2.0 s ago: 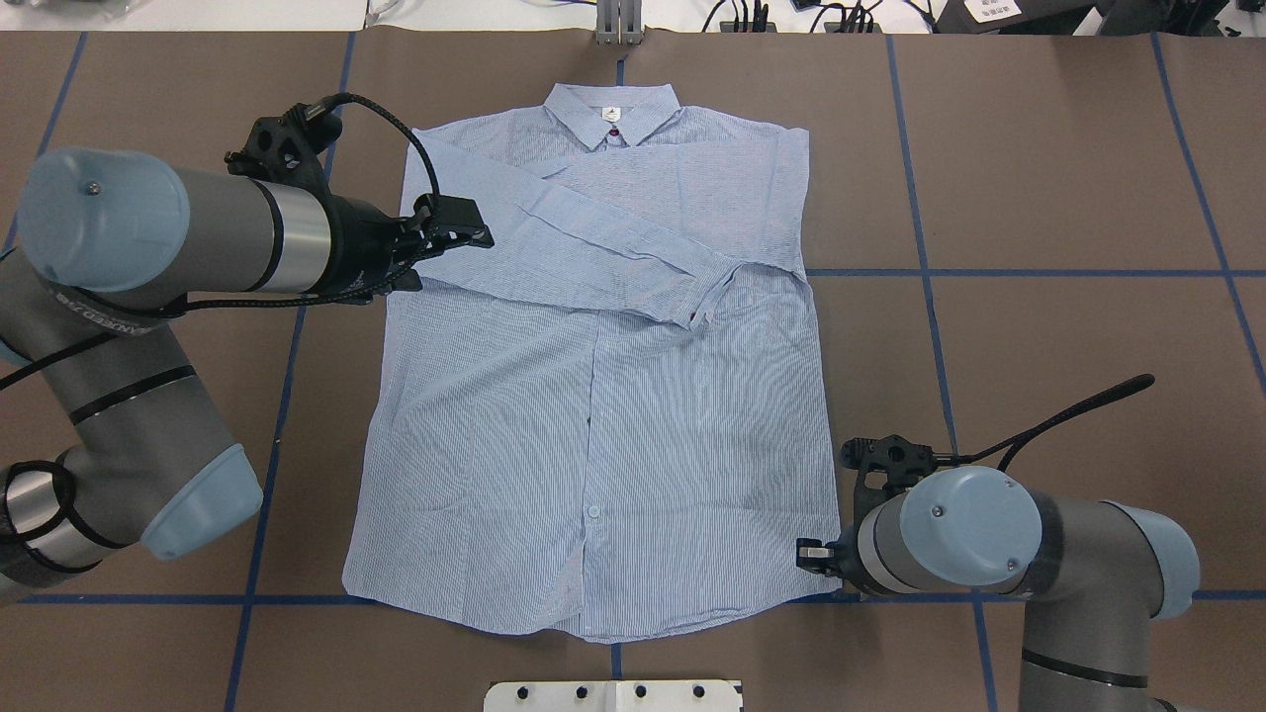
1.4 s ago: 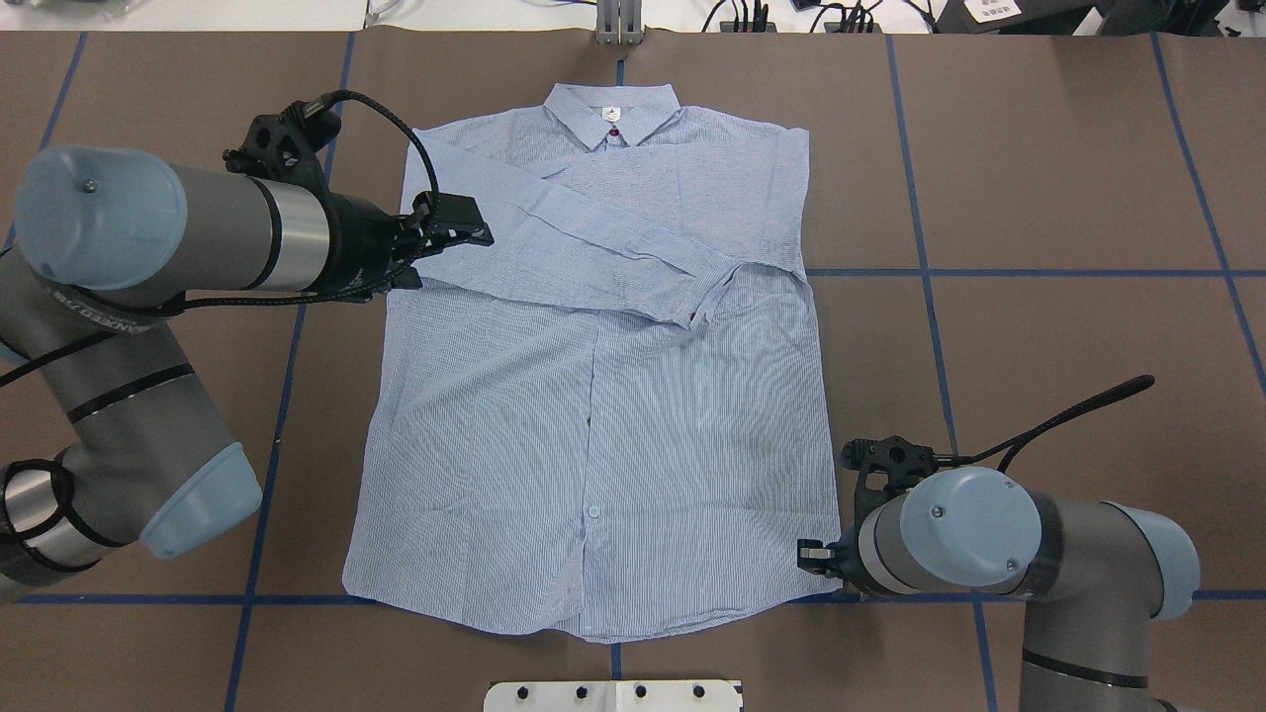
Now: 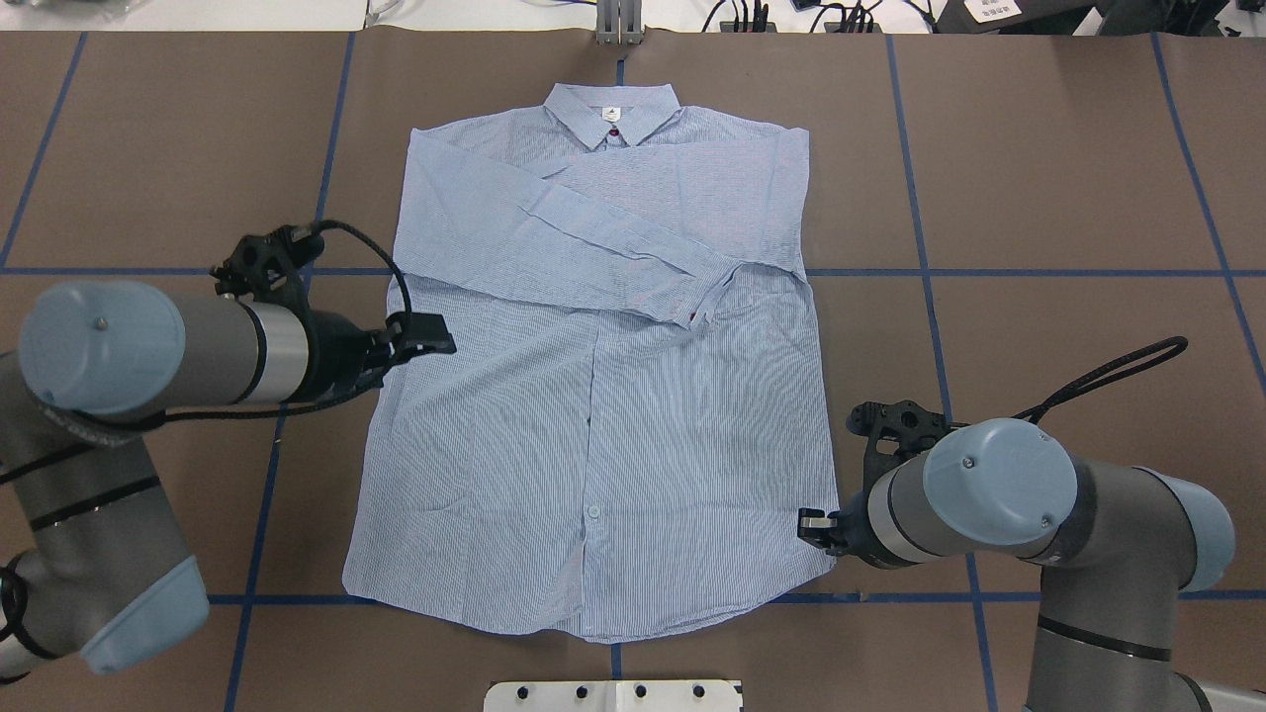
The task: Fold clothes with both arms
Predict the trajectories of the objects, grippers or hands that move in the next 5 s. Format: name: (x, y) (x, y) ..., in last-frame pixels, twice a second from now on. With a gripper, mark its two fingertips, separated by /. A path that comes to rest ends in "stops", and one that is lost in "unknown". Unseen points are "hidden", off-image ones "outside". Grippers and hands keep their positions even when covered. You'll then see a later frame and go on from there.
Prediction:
robot's left gripper: (384, 374)/(450, 343) (350, 471)/(418, 449) (319, 515)/(383, 496) (324, 549)/(381, 533) (326, 565)/(380, 550) (333, 577)/(387, 564) (330, 579)/(380, 567) (338, 579)/(378, 568) (346, 577)/(373, 570) (345, 576)/(371, 569) (360, 573)/(363, 573)
robot's right gripper: (831, 545)/(832, 545) (835, 524)/(836, 524) (832, 522)/(833, 522) (829, 522)/(830, 522) (830, 519)/(831, 519) (832, 513)/(834, 513) stops

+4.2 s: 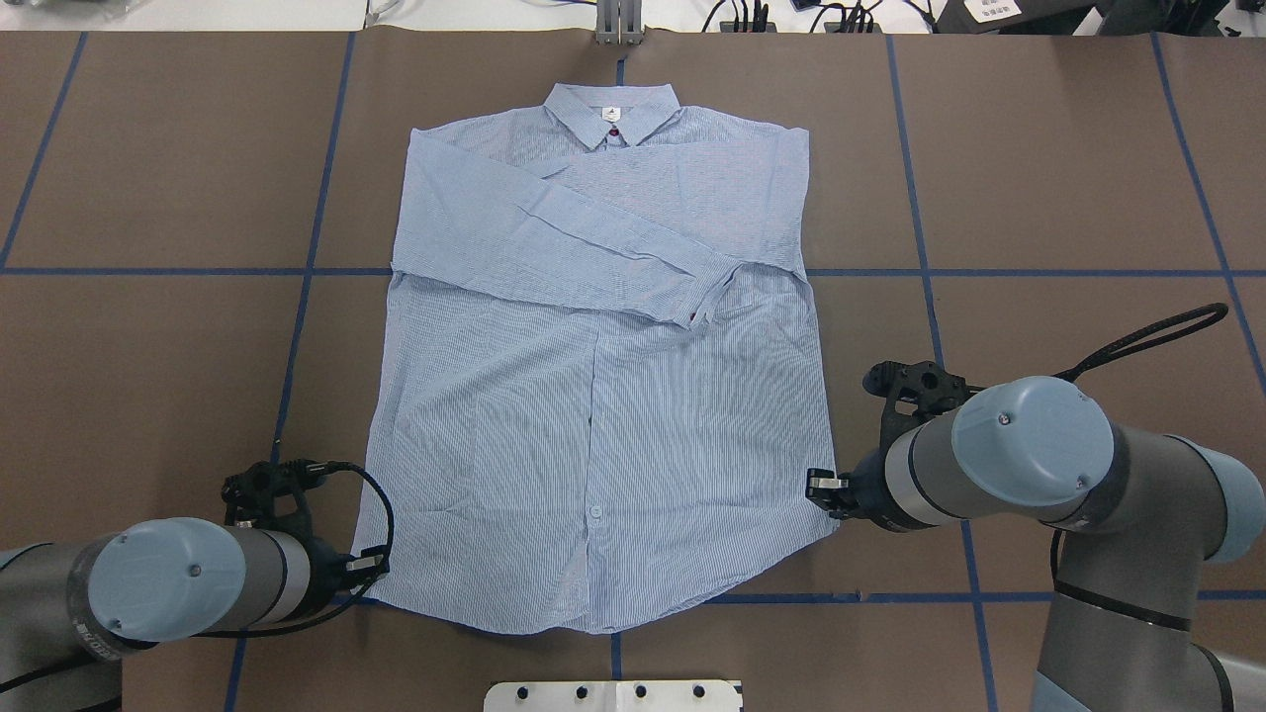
light blue striped shirt: (599, 368) (599, 368) (599, 368) (599, 369) (598, 372) (601, 387) (608, 430) (610, 433) (613, 437) (615, 395) (615, 371)
robot's left gripper: (345, 577)/(372, 570) (348, 575)/(369, 570) (362, 573)/(363, 573) (367, 569)/(368, 569) (356, 575)/(356, 575) (354, 576)/(354, 576) (353, 647)/(354, 647) outside (386, 613)/(386, 612) (383, 474)/(384, 474) (395, 370)/(395, 370)
robot's right gripper: (835, 508)/(836, 509) (836, 508)/(837, 508) (837, 506)/(838, 507) (837, 506)/(838, 507) (835, 525)/(837, 525) (844, 543)/(846, 543) (872, 616)/(873, 616) (893, 652)/(895, 653) (847, 544)/(848, 545) (845, 441)/(846, 441) (808, 301)/(809, 302)

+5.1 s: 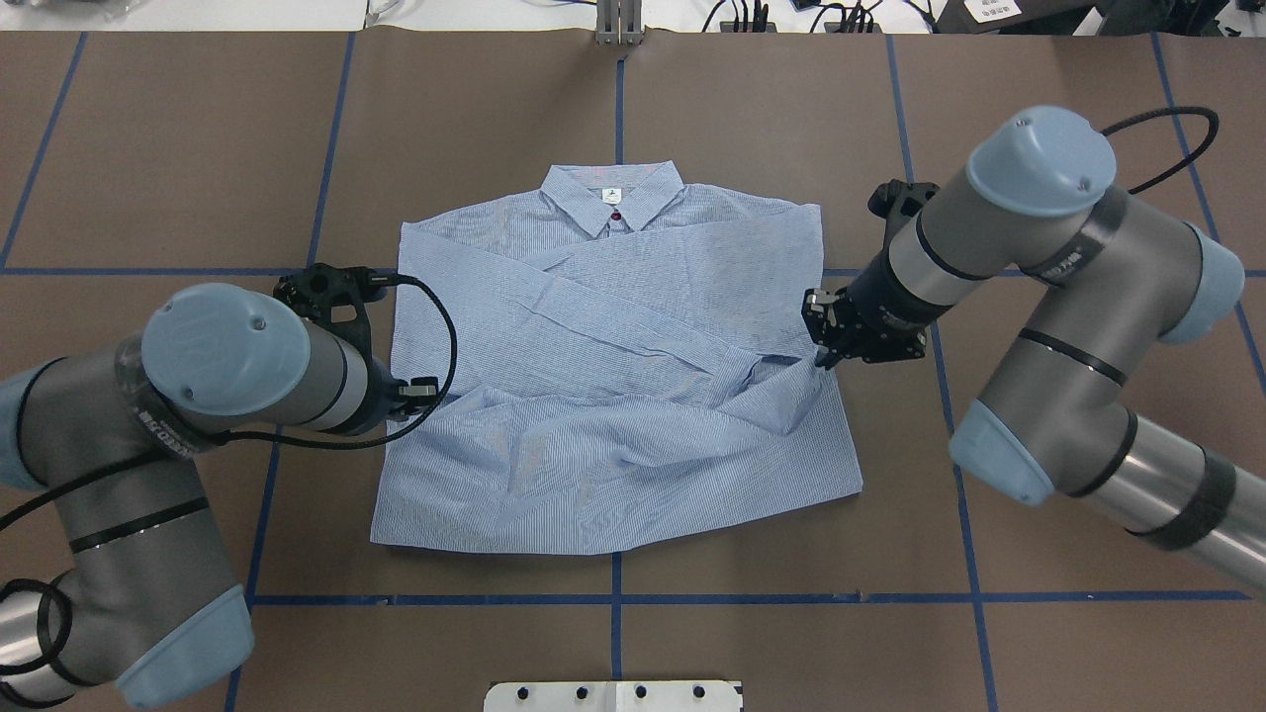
light blue striped shirt: (615, 370) (613, 329) (614, 313) stops
robot's left gripper: (391, 360)/(392, 360) (388, 274)/(388, 274) (397, 226)/(398, 226) (397, 200)/(398, 200) (398, 200)/(399, 200) (401, 198)/(401, 198) (371, 197)/(422, 189) (360, 193)/(430, 182) stops
robot's right gripper: (807, 289)/(809, 289) (799, 198)/(800, 199) (803, 160)/(804, 160) (809, 155)/(810, 156) (811, 160)/(812, 161) (808, 162)/(813, 164) (791, 154)/(840, 177) (781, 198)/(847, 227) (805, 300)/(874, 324) (797, 350)/(865, 368) (810, 353)/(843, 362)

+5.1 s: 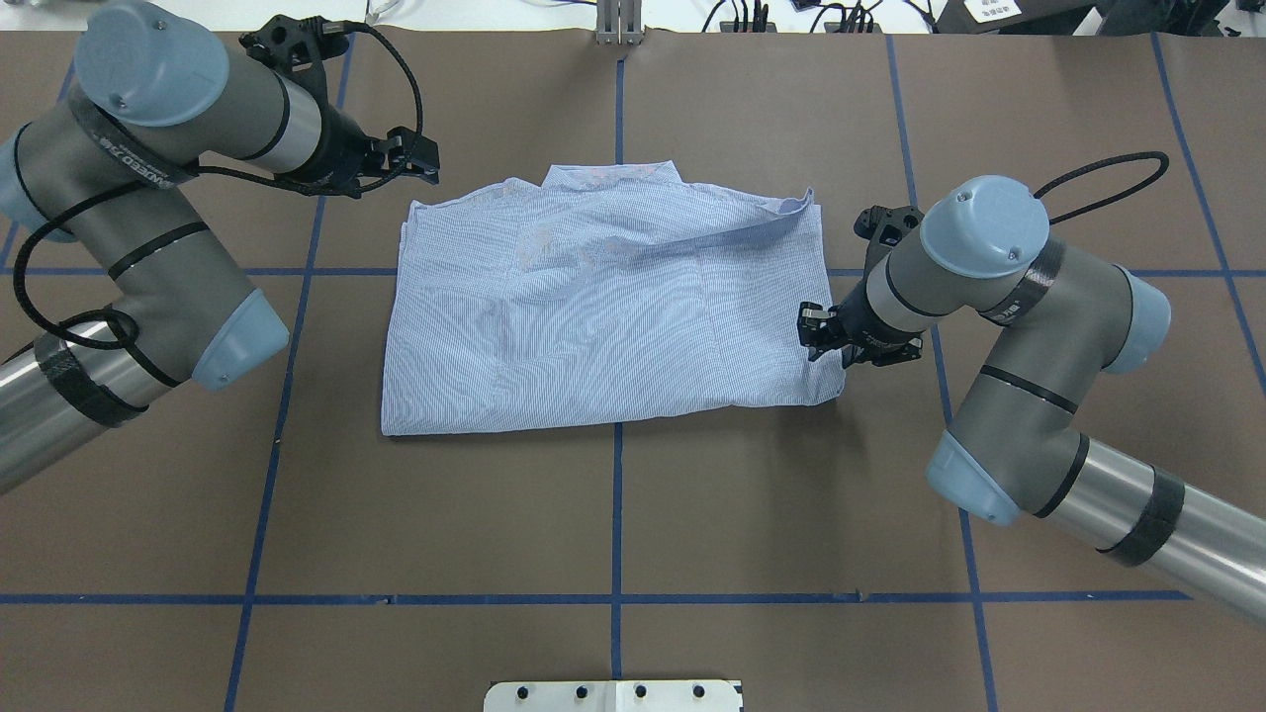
light blue striped shirt: (615, 305) (639, 326) (663, 347) (694, 389) (728, 455) (742, 489) stops
robot's left gripper: (362, 188)/(433, 176) (362, 186)/(433, 174) (363, 185)/(434, 173) (363, 184)/(434, 171) (363, 183)/(434, 170) (382, 241)/(453, 231) (454, 381)/(524, 353) (452, 457)/(516, 415) (451, 502)/(514, 464) (452, 501)/(509, 467) (450, 492)/(505, 459)
robot's right gripper: (813, 354)/(840, 361) (830, 363)/(831, 363) (896, 448)/(897, 448) (923, 587)/(923, 587) (927, 710)/(937, 710) (858, 574)/(931, 593) (840, 401)/(918, 434) (820, 352)/(897, 385) stops

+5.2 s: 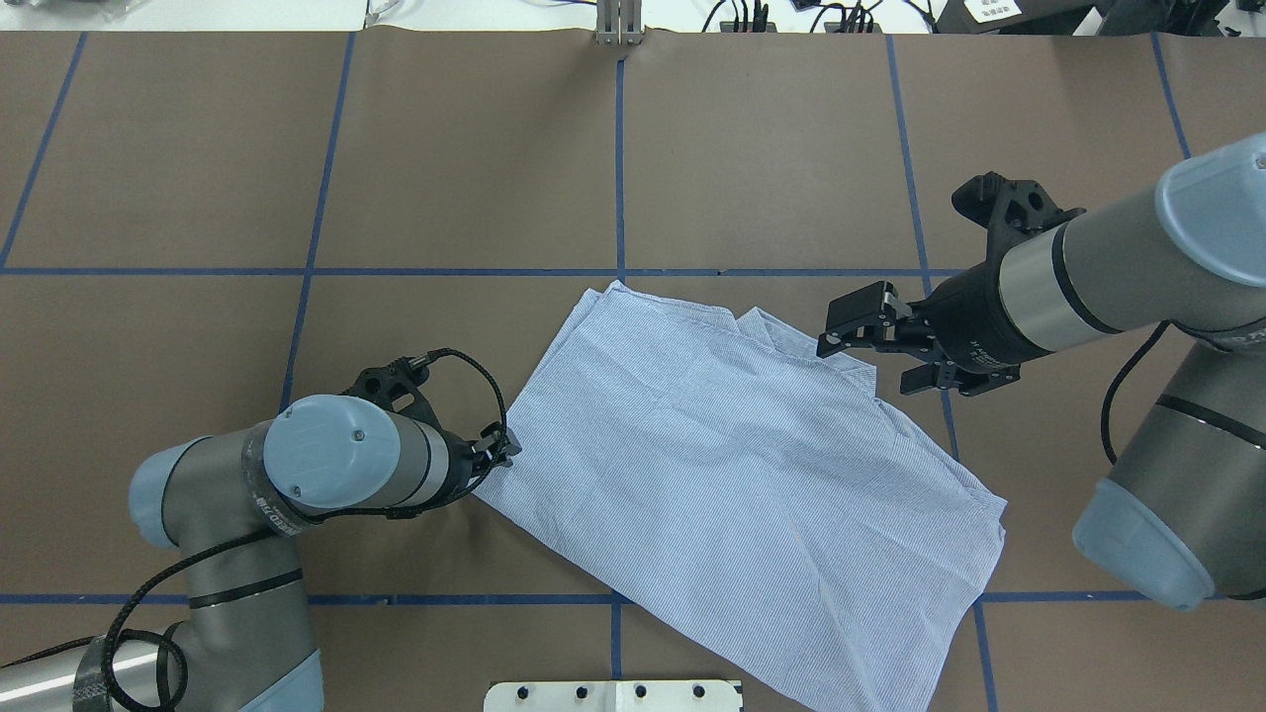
light blue striped shirt: (742, 489) (742, 489) (742, 489) (742, 489) (743, 489) (726, 471) (703, 448) (681, 426) (656, 383) (643, 362) (638, 358)
robot's left gripper: (450, 490)/(503, 458) (457, 487)/(503, 460) (466, 484)/(505, 460) (469, 481)/(497, 464) (482, 473)/(486, 471) (479, 449)/(479, 449) (459, 340)/(459, 339) (488, 244)/(489, 244) (511, 171)/(511, 171) (525, 138)/(525, 138) (522, 136)/(524, 135)
robot's right gripper: (822, 349)/(898, 383) (823, 350)/(899, 383) (824, 349)/(900, 383) (824, 349)/(900, 383) (825, 349)/(901, 382) (827, 346)/(903, 380) (832, 337)/(907, 372) (836, 329)/(911, 364) stops

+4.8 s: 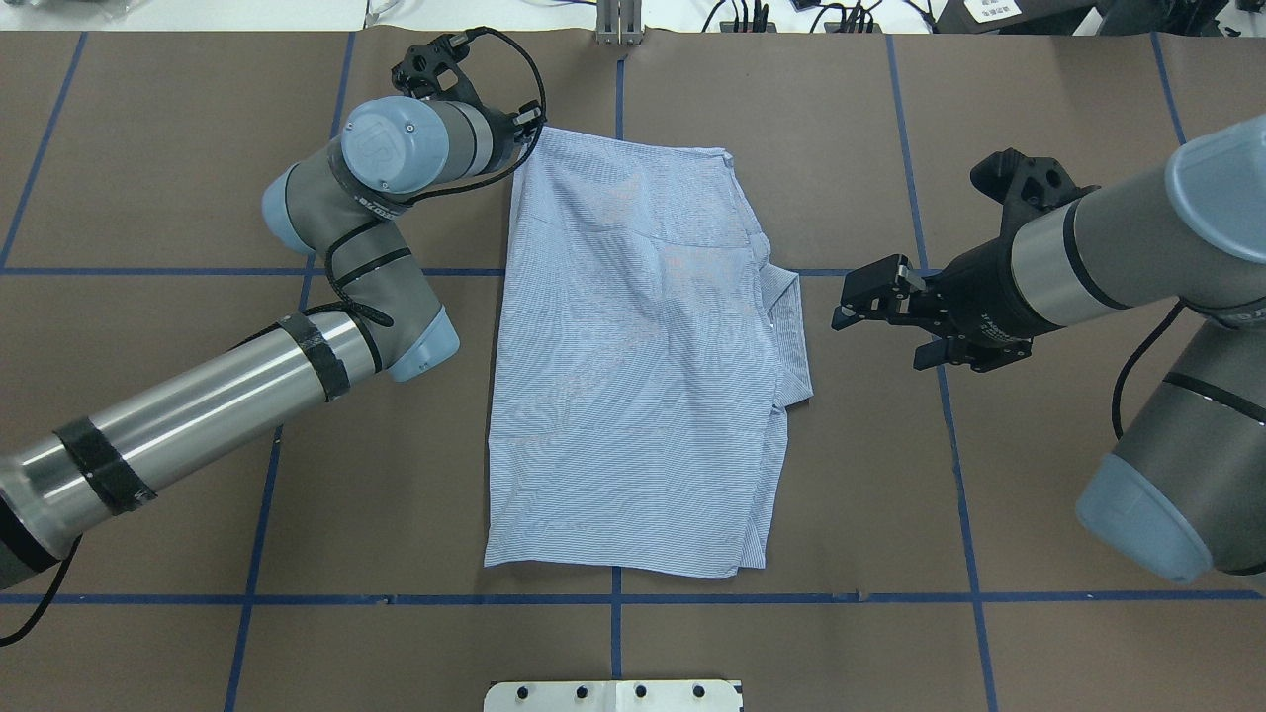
robot's left gripper: (524, 135)/(525, 135) (496, 150)/(527, 133) (455, 164)/(512, 135) (452, 174)/(512, 145) (399, 296)/(459, 269) (431, 458)/(491, 426) (464, 528)/(523, 501) (494, 530)/(547, 505) (502, 527)/(544, 508) stops
robot's right gripper: (837, 322)/(912, 358) (819, 311)/(893, 344) (754, 298)/(827, 326) (700, 294)/(773, 317) (714, 342)/(789, 364) (756, 388)/(832, 409) stops

